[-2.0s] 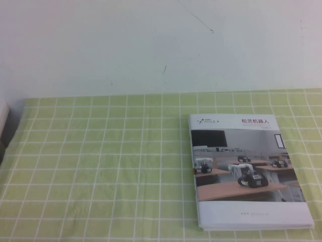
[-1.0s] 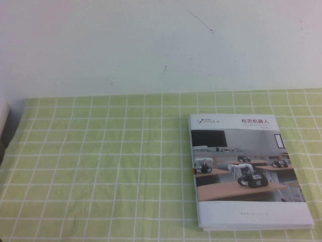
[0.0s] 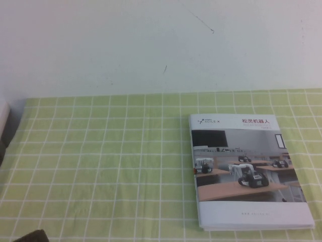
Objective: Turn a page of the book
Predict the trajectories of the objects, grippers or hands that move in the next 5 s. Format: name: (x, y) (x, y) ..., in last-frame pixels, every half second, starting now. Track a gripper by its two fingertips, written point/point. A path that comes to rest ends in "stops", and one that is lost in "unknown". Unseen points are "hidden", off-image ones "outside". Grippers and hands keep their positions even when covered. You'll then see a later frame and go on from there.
robot's left gripper: (43, 232)/(43, 232) (41, 132)/(41, 132) (140, 141)/(140, 141) (195, 175)/(195, 175) (215, 167)/(215, 168) (210, 180)/(210, 180) stops
robot's right gripper: outside outside outside outside outside (321, 181)/outside (288, 169)/(307, 167) (283, 177)/(302, 175) (282, 180)/(300, 179) (282, 176)/(300, 175) (279, 186)/(297, 186)

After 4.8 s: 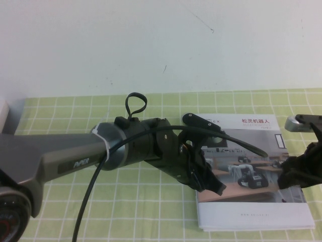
white booklet with robot photo cover: (248, 169) (247, 169) (246, 170) (246, 170) (245, 170) (244, 170) (240, 169) (238, 167) (236, 164) stops
robot's left gripper: (210, 181)/(210, 181) (210, 181)/(210, 181) (210, 181)/(210, 181) (209, 181)/(209, 181) (209, 181)/(209, 181) (209, 181)/(209, 181) (209, 182)/(209, 182) (210, 178)/(210, 178) (211, 106)/(211, 106) (194, 91)/(194, 91) (216, 143)/(216, 144)
robot's right gripper: (280, 186)/(298, 185) (278, 186)/(296, 186) (278, 188)/(295, 188) (277, 189)/(295, 190) (279, 186)/(296, 186) (278, 184)/(294, 184) (281, 181)/(283, 181) (276, 158)/(276, 158) (256, 144)/(256, 144) (229, 133)/(229, 133) (221, 124)/(221, 124)

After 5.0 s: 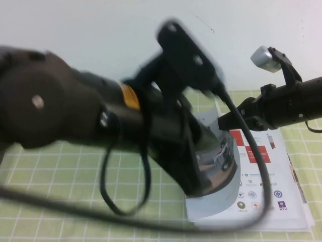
white booklet with robot photo cover: (234, 163) (233, 163) (233, 162) (230, 160) (227, 157) (223, 153) (220, 150) (209, 145) (197, 141) (188, 140) (178, 142)
robot's left gripper: (216, 143)/(216, 144) (275, 205)/(275, 205) (281, 198)/(281, 198) (265, 184)/(265, 184) (241, 172)/(241, 173) (229, 160)/(229, 160) (207, 153)/(207, 153) (177, 143)/(177, 143) (158, 141)/(158, 141) (149, 135)/(149, 135) (138, 134)/(138, 134)
robot's right gripper: (221, 124)/(221, 124) (219, 113)/(219, 113) (218, 115)/(218, 115) (218, 115)/(218, 115) (217, 113)/(217, 113) (211, 109)/(219, 108) (216, 91)/(221, 90) (232, 96)/(234, 96) (245, 120)/(245, 120) (251, 141)/(252, 141) (256, 165)/(256, 165)

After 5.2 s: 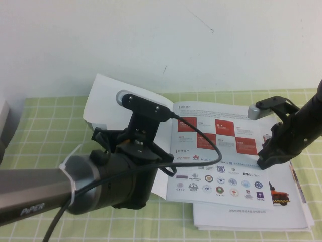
white booklet with robot photo cover: (174, 144) (171, 146) (169, 151) (166, 143) stops
robot's left gripper: (134, 138)/(134, 138) (132, 169)/(132, 169) (129, 171)/(129, 171) (123, 125)/(123, 125) (140, 139)/(140, 139) (131, 136)/(131, 136) (75, 128)/(75, 128) outside outside stops
robot's right gripper: (260, 167)/(260, 167) (261, 166)/(261, 166) (267, 135)/(267, 135) (279, 138)/(280, 138) (251, 159)/(265, 155) (256, 148)/(257, 148) (273, 122)/(273, 122) (295, 123)/(295, 123) outside outside outside

